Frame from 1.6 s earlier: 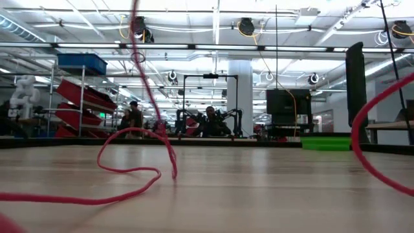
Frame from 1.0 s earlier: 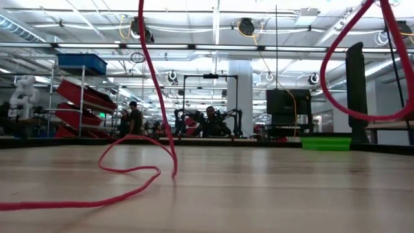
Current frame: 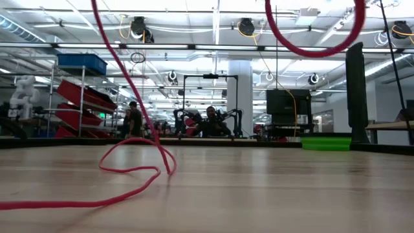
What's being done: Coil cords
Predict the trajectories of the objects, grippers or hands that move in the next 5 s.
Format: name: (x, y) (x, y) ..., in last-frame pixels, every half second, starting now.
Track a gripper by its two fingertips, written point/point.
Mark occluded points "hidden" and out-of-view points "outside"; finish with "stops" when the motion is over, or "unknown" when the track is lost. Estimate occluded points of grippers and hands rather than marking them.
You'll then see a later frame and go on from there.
red cord: (155, 135) (152, 134) (148, 132) (135, 131) (123, 130) (113, 131) (118, 140) (134, 144) (147, 143) (142, 151) (140, 152)

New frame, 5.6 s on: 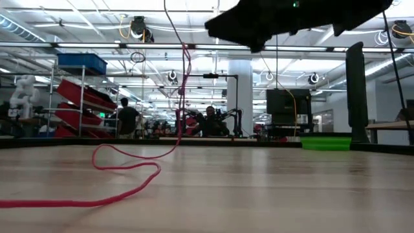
right gripper: (205, 25)/(209, 34) (194, 38)/(199, 50) (192, 27)/(196, 42) (190, 22)/(193, 38) (182, 16)/(186, 33) (182, 18)/(186, 34) (141, 38)/(151, 50) (138, 52)/(149, 62) (150, 36)/(158, 49) (157, 45)/(163, 54) (164, 35)/(169, 43)

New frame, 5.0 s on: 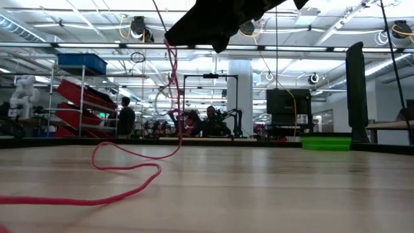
red cord: (138, 144) (142, 140) (147, 135) (153, 136) (165, 144) (176, 144) (175, 146) (158, 137) (155, 135) (160, 144) (163, 147)
right gripper: (164, 35)/(169, 43) (177, 36)/(182, 41) outside outside outside outside outside outside outside outside outside

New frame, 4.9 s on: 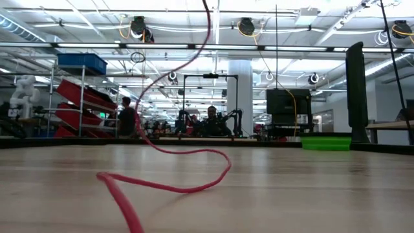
red cord: (167, 148) (145, 146) (124, 144) (120, 140) (122, 134) (123, 134) (123, 135) (127, 136) (150, 139) (173, 141) (166, 137)

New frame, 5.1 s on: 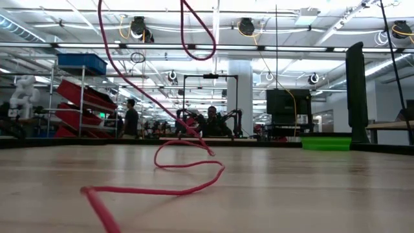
red cord: (163, 136) (150, 133) (148, 129) (148, 129) (148, 129) (149, 131) (150, 128) (146, 128) (158, 138) (151, 143) (146, 144)

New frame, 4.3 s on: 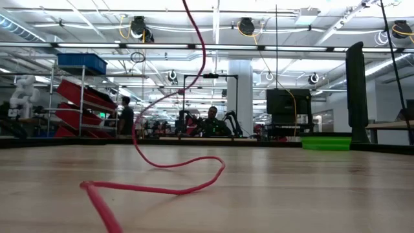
red cord: (153, 142) (148, 143) (144, 144) (139, 145) (136, 145) (131, 145) (126, 146) (132, 147) (137, 147) (136, 146) (133, 146)

